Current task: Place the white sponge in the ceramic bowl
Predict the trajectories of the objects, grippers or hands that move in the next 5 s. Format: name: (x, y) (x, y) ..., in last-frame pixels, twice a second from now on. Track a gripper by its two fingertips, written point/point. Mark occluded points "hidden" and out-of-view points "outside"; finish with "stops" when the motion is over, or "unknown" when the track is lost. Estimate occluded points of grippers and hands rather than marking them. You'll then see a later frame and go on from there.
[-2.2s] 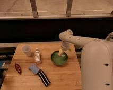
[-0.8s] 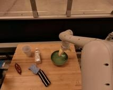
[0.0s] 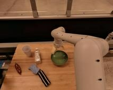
robot's right gripper: (53, 54)/(62, 49) (44, 57)/(53, 51) (45, 58)/(53, 52) (45, 60)/(53, 55) (43, 61)/(51, 55) (39, 63)/(46, 56) (38, 64)/(45, 56) (38, 66)/(45, 58) (37, 69)/(44, 60) (34, 70)/(41, 62) (31, 71)/(38, 62)

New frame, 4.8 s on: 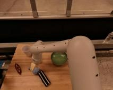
blue-grey cloth sponge: (34, 69) (35, 69) (35, 69) (34, 69) (35, 68) (36, 67) (38, 64) (46, 60) (53, 56) (57, 55) (57, 56)
robot's right gripper: (32, 71)/(39, 62) (29, 72)/(37, 63) (29, 74)/(36, 64) (29, 74)/(35, 66) (31, 71)/(33, 68) (33, 67)/(33, 67) (36, 62)/(36, 61) (43, 55)/(44, 54) (53, 51)/(53, 51) (55, 53)/(57, 51) (52, 54)/(60, 50)

